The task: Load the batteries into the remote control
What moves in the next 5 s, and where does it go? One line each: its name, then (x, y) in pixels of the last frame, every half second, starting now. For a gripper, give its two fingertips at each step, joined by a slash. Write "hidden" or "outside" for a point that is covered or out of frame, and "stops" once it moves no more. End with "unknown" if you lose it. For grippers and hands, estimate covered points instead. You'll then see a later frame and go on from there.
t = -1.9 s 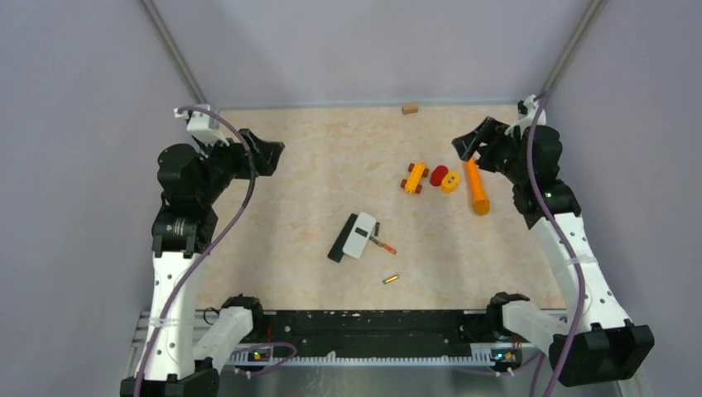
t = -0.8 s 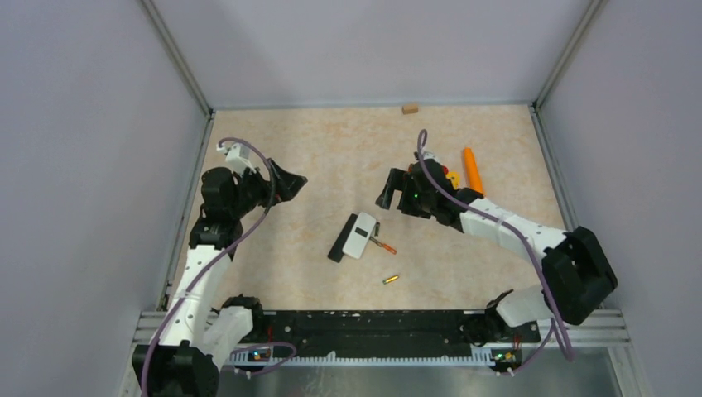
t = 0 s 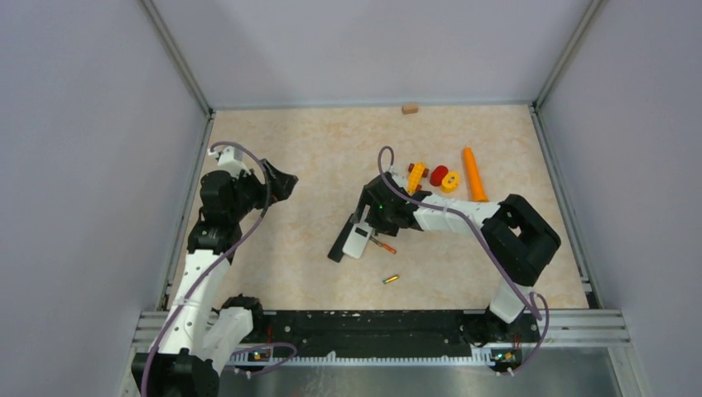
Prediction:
white remote control: (360, 235) (357, 235) (355, 212) (354, 190) (351, 188) (351, 183) (369, 190) (369, 208) (365, 198) (358, 144) (352, 141)
white battery cover: (366, 219) hidden (361, 186) (360, 174) (358, 173) (362, 168) (388, 182) (390, 205) (388, 199) (379, 158) (373, 157)
small dark battery: (377, 228) hidden (392, 230) (394, 232) (400, 232) stops
robot's left gripper: (270, 186)/(295, 177) (267, 187)/(293, 178) (279, 187)/(302, 180) (330, 194)/(352, 197) (344, 194)/(347, 195) (342, 189)/(346, 190) (353, 192)/(356, 195) (353, 207)/(354, 211) (353, 179)/(363, 203) (351, 153)/(362, 157) (352, 139)/(356, 140)
robot's right gripper: (352, 220)/(376, 229) (351, 222)/(368, 230) (353, 210)/(365, 218) (354, 174)/(360, 185) (352, 169)/(355, 178) (373, 173)/(389, 186) (377, 192)/(388, 177) (382, 203)/(381, 197) (378, 191)/(378, 189) (375, 142)/(375, 142) (366, 143)/(365, 144)

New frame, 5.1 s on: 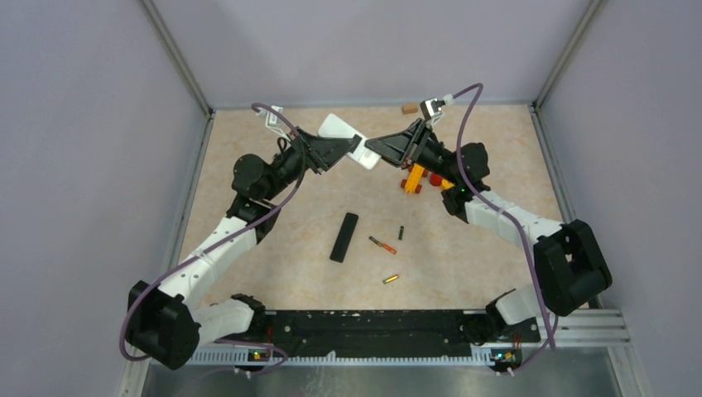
white remote control: (350, 141) (350, 141) (348, 139) (348, 140) (346, 139) (344, 139) (343, 140) (339, 144) (325, 151) (302, 177) (303, 182)
white battery cover: (372, 158) (372, 158) (369, 156) (369, 156) (368, 154) (367, 155) (365, 156) (363, 161) (361, 164) (364, 179) (367, 197)
robot's left gripper: (353, 139)/(355, 140) (353, 139)/(355, 139) (352, 138)/(353, 137) (353, 139)/(354, 138) (349, 138)/(350, 136) (345, 135)/(346, 133) (344, 137)/(346, 136) (340, 141)/(343, 140) (329, 150)/(333, 149) (302, 177)/(306, 176) (303, 182)/(308, 182)
robot's right gripper: (366, 143)/(365, 144) (365, 142)/(363, 148) (366, 147)/(367, 153) (365, 149)/(366, 151) (366, 151)/(366, 151) (364, 149)/(364, 154) (361, 151)/(362, 157) (361, 160)/(363, 164) (362, 163)/(362, 164) (360, 181)/(362, 181) (364, 192)/(372, 194)

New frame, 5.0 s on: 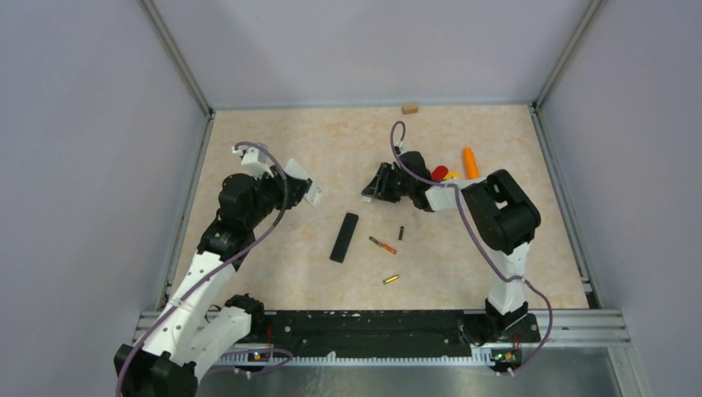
white remote control: (303, 182) (294, 180) (284, 178) (283, 181) (295, 189) (302, 193) (307, 196) (305, 181) (316, 164) (318, 156) (315, 153)
orange-red battery: (389, 249) hidden hidden hidden hidden hidden hidden (381, 209) (366, 170) (351, 148) (342, 146)
robot's left gripper: (304, 182)/(308, 182) (306, 180)/(311, 180) (288, 177)/(293, 177) (284, 182)/(289, 181) (295, 187)/(300, 188) (310, 196)/(314, 199) (310, 195)/(314, 199) (306, 186)/(310, 189) (320, 160)/(322, 159) (321, 154)/(322, 152) (318, 151)/(318, 150)
robot's right gripper: (364, 192)/(371, 194) (373, 186)/(388, 187) (373, 254)/(385, 243) (377, 249)/(387, 239) (377, 249)/(386, 240) (382, 252)/(388, 246) (388, 250)/(392, 247) (387, 232)/(387, 232) (366, 168)/(367, 168) (346, 149)/(347, 149) (340, 147)/(341, 147)

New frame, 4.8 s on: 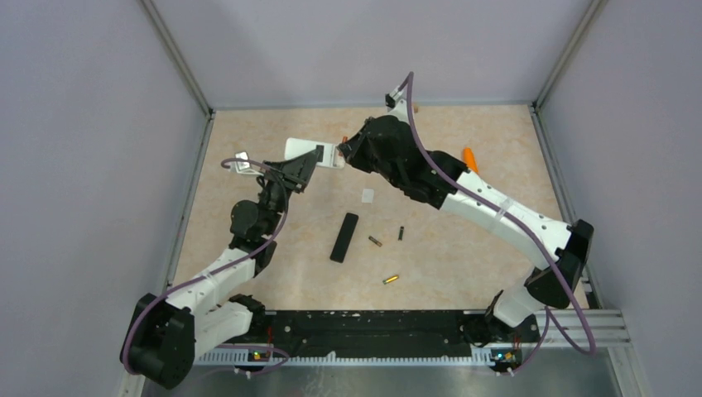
orange-red battery: (343, 145) (339, 147) hidden hidden (336, 158) (333, 152) (332, 148) stops
robot's right gripper: (342, 147)/(343, 148) (335, 148)/(339, 149) (334, 150)/(342, 153) (332, 151)/(339, 153) (326, 148)/(341, 154) (328, 140)/(350, 149) (329, 136)/(346, 161) (322, 134)/(332, 164) (333, 127)/(341, 159) (331, 127)/(337, 156) (327, 134)/(331, 155)

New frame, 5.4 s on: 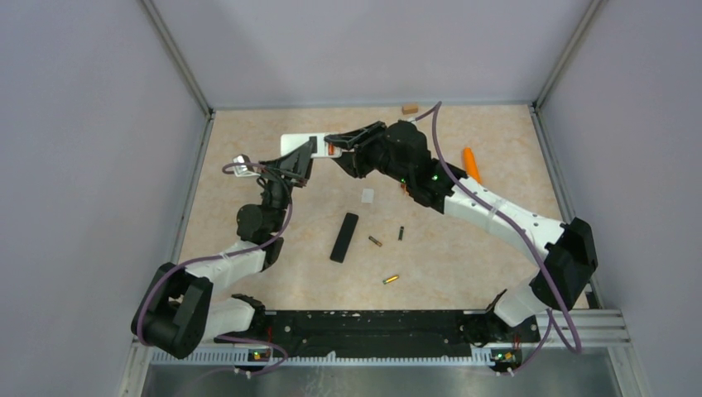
white remote control: (311, 146) (318, 153) (325, 161) (332, 168) (334, 170) (335, 172) (327, 174) (307, 178) (301, 182) stops
orange-red battery: (331, 145) (337, 155) (344, 166) (350, 176) (352, 179) (353, 182) (345, 183) (324, 187) (317, 191) stops
robot's left gripper: (313, 142)/(311, 141) (314, 143)/(312, 141) (324, 154)/(324, 152) (335, 166)/(335, 165) (338, 168)/(337, 166) (338, 170)/(338, 168) (337, 172)/(338, 171) (308, 177)/(310, 175) stops
robot's right gripper: (327, 139)/(329, 152) (327, 131)/(333, 158) (357, 161)/(371, 173) (361, 165)/(372, 168) (360, 173)/(367, 175) (358, 176)/(363, 177) (359, 179)/(373, 181) (384, 193)/(411, 189) (385, 253)/(401, 244) (388, 266)/(402, 257) (384, 259)/(404, 258)

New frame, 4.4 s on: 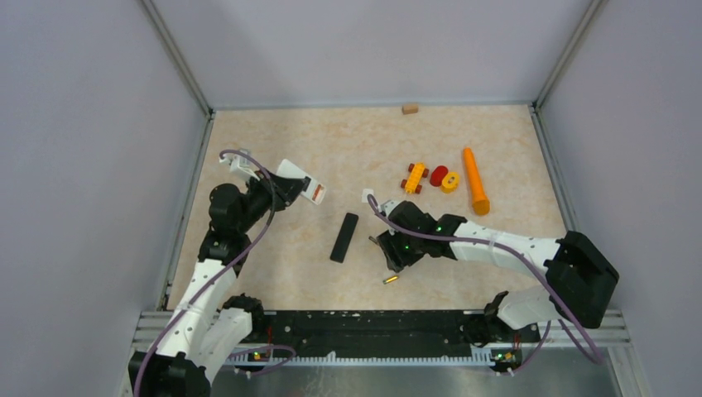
white remote control: (301, 182) (302, 182) (302, 183) (297, 188) (295, 189) (294, 191) (292, 191) (288, 189) (285, 189) (294, 191) (319, 197)
orange-red battery: (317, 191) (318, 191) (318, 193) (314, 199) (312, 200) (310, 201) (309, 201) (306, 199) (302, 197) (311, 201) (333, 208)
gold battery: (391, 280) (391, 280) (391, 280) (391, 280) (391, 280) (391, 280) (391, 280) (392, 279) (395, 276) (387, 255) (364, 221)
robot's left gripper: (302, 181)/(306, 180) (302, 179)/(305, 178) (304, 182)/(307, 182) (299, 187)/(302, 187) (296, 188)/(300, 187) (296, 190)/(299, 189) (294, 190)/(298, 189) (289, 189)/(293, 188) (286, 188)/(290, 187) (296, 190)/(300, 189) (325, 198)/(327, 196)
robot's right gripper: (389, 266)/(402, 256) (384, 260)/(404, 256) (384, 265)/(401, 273) (383, 271)/(395, 281) (382, 274)/(390, 280) (384, 276)/(390, 280) (384, 276)/(389, 280) (388, 278)/(392, 282) (392, 278)/(396, 281) (388, 253)/(389, 254) (362, 214)/(364, 215)

